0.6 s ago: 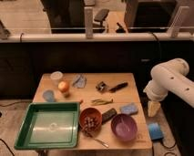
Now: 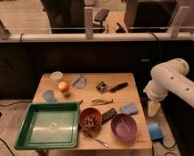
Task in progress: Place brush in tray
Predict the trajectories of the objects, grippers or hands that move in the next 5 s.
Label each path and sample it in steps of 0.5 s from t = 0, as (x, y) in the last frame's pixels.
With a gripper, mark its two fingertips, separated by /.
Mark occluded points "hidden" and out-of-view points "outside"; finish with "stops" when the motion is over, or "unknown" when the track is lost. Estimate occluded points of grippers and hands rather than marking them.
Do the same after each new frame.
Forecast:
robot's right gripper: (150, 112)/(144, 90) (150, 112)/(144, 90) (149, 111)/(143, 90) (142, 108)/(138, 87) (135, 104)/(132, 84) (129, 101)/(125, 82) (123, 99)/(120, 81) (119, 97)/(116, 80) (117, 95)/(114, 79) stops

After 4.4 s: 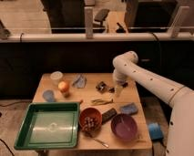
robot's right gripper: (115, 94)/(113, 78) (115, 94)/(112, 78) (115, 95)/(112, 79) (116, 95)/(112, 80) (116, 95)/(112, 80) (117, 95)/(111, 80) (117, 95)/(110, 80) (117, 95)/(109, 80) (117, 95)/(109, 81) (116, 96)/(107, 83) (116, 96)/(106, 83)

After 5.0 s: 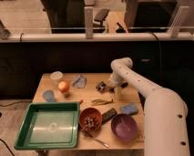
black-handled brush: (112, 87) (111, 87) (110, 87) (110, 88) (109, 88) (108, 88) (107, 88) (107, 88) (106, 89) (104, 89) (103, 90)
robot's right gripper: (116, 96)/(106, 83) (116, 96)/(105, 84) (115, 96)/(105, 84) (115, 96)/(104, 84) (114, 95)/(103, 84) (114, 96)/(102, 84) (113, 96)/(101, 85) (112, 96)/(100, 85) (112, 96)/(99, 86) (111, 96)/(97, 87) (110, 97)/(96, 88)

